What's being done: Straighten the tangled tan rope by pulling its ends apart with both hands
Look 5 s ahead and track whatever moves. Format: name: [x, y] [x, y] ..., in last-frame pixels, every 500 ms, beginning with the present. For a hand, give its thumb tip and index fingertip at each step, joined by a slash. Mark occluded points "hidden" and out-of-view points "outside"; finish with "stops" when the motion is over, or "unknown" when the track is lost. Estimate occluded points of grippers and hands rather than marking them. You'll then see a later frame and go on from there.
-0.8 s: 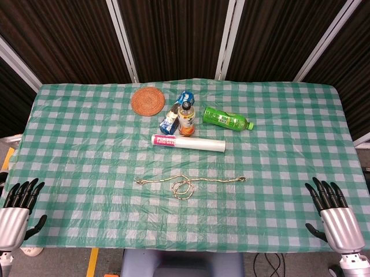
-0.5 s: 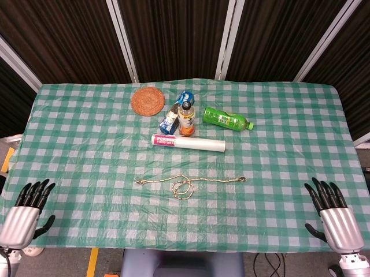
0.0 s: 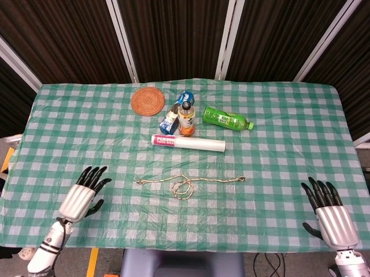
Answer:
tan rope: [188, 185] [188, 185] [188, 185] [188, 185] [188, 185] [186, 185] [182, 186] stops
left robot hand: [102, 200]/[111, 179] [127, 186]/[132, 175] [145, 186]/[149, 177] [144, 184]/[147, 178] [143, 183]/[145, 180] [136, 184]/[138, 180] [128, 186]/[129, 183] [123, 188]/[125, 185] [123, 188]/[125, 184] [122, 187]/[124, 184] [116, 185]/[118, 181]
right robot hand: [304, 223]/[302, 184] [304, 222]/[302, 181] [305, 220]/[304, 180] [306, 220]/[304, 180] [306, 220]/[305, 180] [293, 212]/[288, 173] [265, 195]/[259, 169] [243, 184]/[236, 169] [238, 182]/[231, 170] [235, 183]/[232, 178] [246, 178]/[243, 174]

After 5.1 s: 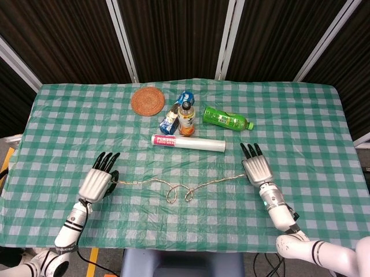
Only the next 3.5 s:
tan rope: [180, 186] [188, 179] [200, 173] [204, 177] stops
left robot hand: [115, 184]/[117, 180] [98, 179]/[99, 175] [94, 178]/[96, 174] [99, 180]/[100, 176] [103, 181]/[105, 178] [98, 186]/[105, 160] [74, 190]/[77, 161] [44, 206]/[40, 175]
right robot hand: [249, 177]/[246, 173] [282, 170]/[279, 165] [308, 170]/[306, 166] [309, 174]/[308, 170] [305, 177]/[304, 173] [307, 181]/[304, 153] [309, 188]/[309, 155] [317, 207]/[323, 168]

